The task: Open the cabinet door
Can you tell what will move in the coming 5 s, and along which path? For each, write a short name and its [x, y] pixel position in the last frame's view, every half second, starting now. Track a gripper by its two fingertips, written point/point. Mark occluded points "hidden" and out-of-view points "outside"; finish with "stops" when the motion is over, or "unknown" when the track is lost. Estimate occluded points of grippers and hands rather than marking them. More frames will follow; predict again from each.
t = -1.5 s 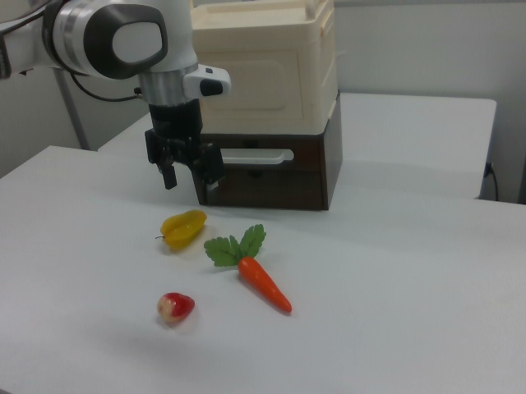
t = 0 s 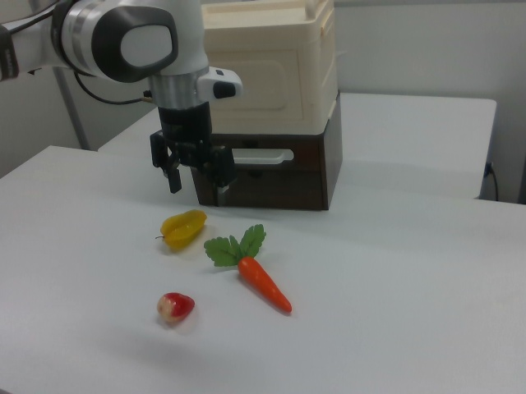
gripper: [219, 203]/[179, 192] [211, 195]/[168, 178] [220, 147]/[177, 137] [206, 100]/[170, 92] [203, 108]/[179, 105] [206, 98]/[189, 96] [199, 92]/[191, 91] [201, 94]/[191, 93] [203, 96]/[190, 94] [196, 95]/[191, 95] [195, 95]/[191, 95]

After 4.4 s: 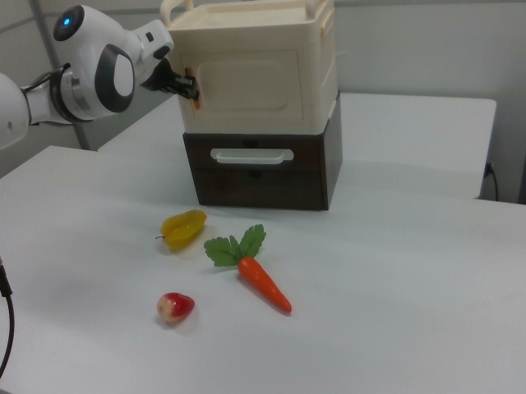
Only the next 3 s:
cream cabinet door: [242, 87] [242, 87] [243, 92] [243, 97] [247, 102] [267, 106] [286, 110]
gripper: [197, 95]/[191, 95] [196, 95]/[191, 95] [192, 102]/[187, 101] [189, 110]/[184, 109] [210, 157]/[192, 153] [218, 182]/[186, 169] [212, 195]/[179, 182]

